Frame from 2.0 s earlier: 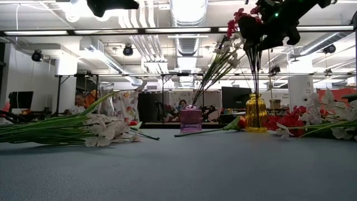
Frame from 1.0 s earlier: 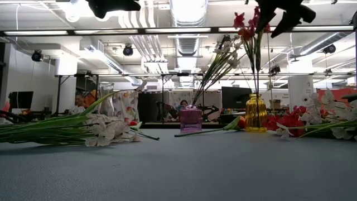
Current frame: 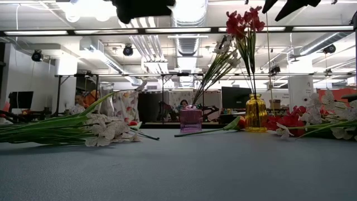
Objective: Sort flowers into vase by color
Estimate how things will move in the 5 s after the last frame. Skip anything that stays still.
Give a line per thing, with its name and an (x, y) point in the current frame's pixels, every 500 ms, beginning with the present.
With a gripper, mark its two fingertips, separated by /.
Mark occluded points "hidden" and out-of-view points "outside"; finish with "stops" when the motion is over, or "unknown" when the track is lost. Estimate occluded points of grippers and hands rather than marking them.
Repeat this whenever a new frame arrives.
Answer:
orange tulip: (220, 128) (220, 128) (220, 128) (220, 128) (220, 128) (217, 126) (202, 111) (180, 91) (109, 29) (84, 7) (98, 6)
robot's left gripper: (172, 13)/(176, 6) (212, 71)/(220, 70) (218, 108)/(226, 111) (214, 128)/(220, 130) (215, 131)/(217, 132) (213, 129)/(213, 129) (202, 111)/(202, 111) (168, 82)/(168, 82) (141, 17)/(141, 17) outside outside
robot's right gripper: (263, 14)/(275, 21) (264, 14)/(275, 21) (264, 18)/(275, 23) (264, 20)/(274, 25) (262, 19)/(273, 25) (262, 19)/(273, 25) (262, 19)/(273, 25) (262, 16)/(272, 23) outside/(269, 8) outside outside

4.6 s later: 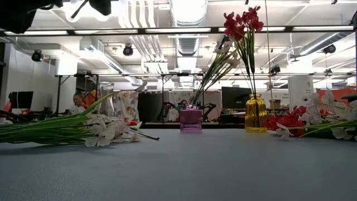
orange tulip: (82, 6) (102, 6) (122, 7) (131, 6) (141, 8) hidden hidden (235, 17) (233, 22) (234, 21) (234, 20)
robot's left gripper: outside outside outside outside outside outside (192, 26)/(189, 11) (214, 4)/outside outside outside outside

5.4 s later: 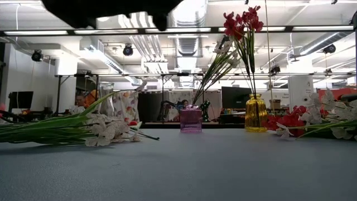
orange tulip: hidden hidden (124, 17) (120, 25) (110, 31) (109, 37) (109, 41) (110, 45) (108, 49) (102, 53) (97, 58)
robot's left gripper: outside outside (128, 17)/(128, 17) (123, 32)/(123, 32) (113, 39)/(113, 39) (112, 45)/(112, 45) (115, 48)/(115, 48) (114, 51)/(114, 51) (112, 54)/(115, 53) (110, 58)/(117, 56) (99, 64)/(107, 61)

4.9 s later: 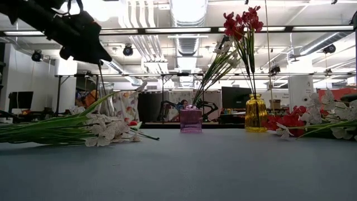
robot's left gripper: (103, 63)/(110, 60) (95, 60)/(101, 55) (85, 52)/(89, 43) (75, 37)/(79, 22) (52, 17)/outside (12, 13)/outside outside (21, 104)/outside (3, 140)/outside outside (21, 104)/(21, 104)
robot's right gripper: outside outside outside outside outside outside outside outside outside/(294, 1) outside/(294, 5) outside/(287, 3)

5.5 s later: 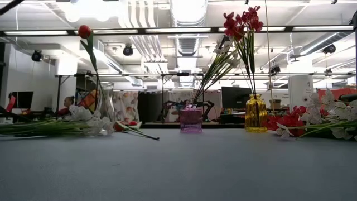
white flower bunch: hidden hidden hidden (131, 14) (140, 15) (170, 18) (181, 19) (186, 20) (185, 20) (183, 20) (187, 14)
robot's left gripper: outside outside outside outside outside outside outside outside outside outside (183, 31)/(195, 20)
robot's right gripper: outside outside/(295, 1) outside outside outside outside outside outside outside outside outside

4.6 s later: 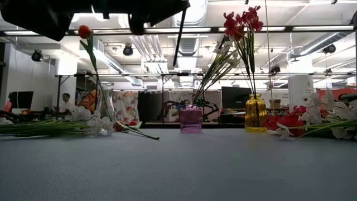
white flower bunch: (183, 20) (187, 15) (188, 19) (186, 23) (178, 31) (176, 39) (177, 47) (177, 52) (177, 59) (175, 66) (175, 69)
robot's left gripper: (189, 3)/outside (182, 41)/(193, 32) (175, 68)/(186, 67) stops
robot's right gripper: outside outside outside (185, 11)/(187, 13) (172, 23)/(174, 24) (172, 38)/(173, 39) (173, 50)/(175, 50) (172, 56)/(173, 56) (174, 58)/(176, 58) (173, 59)/(179, 60) (176, 52)/(184, 55)

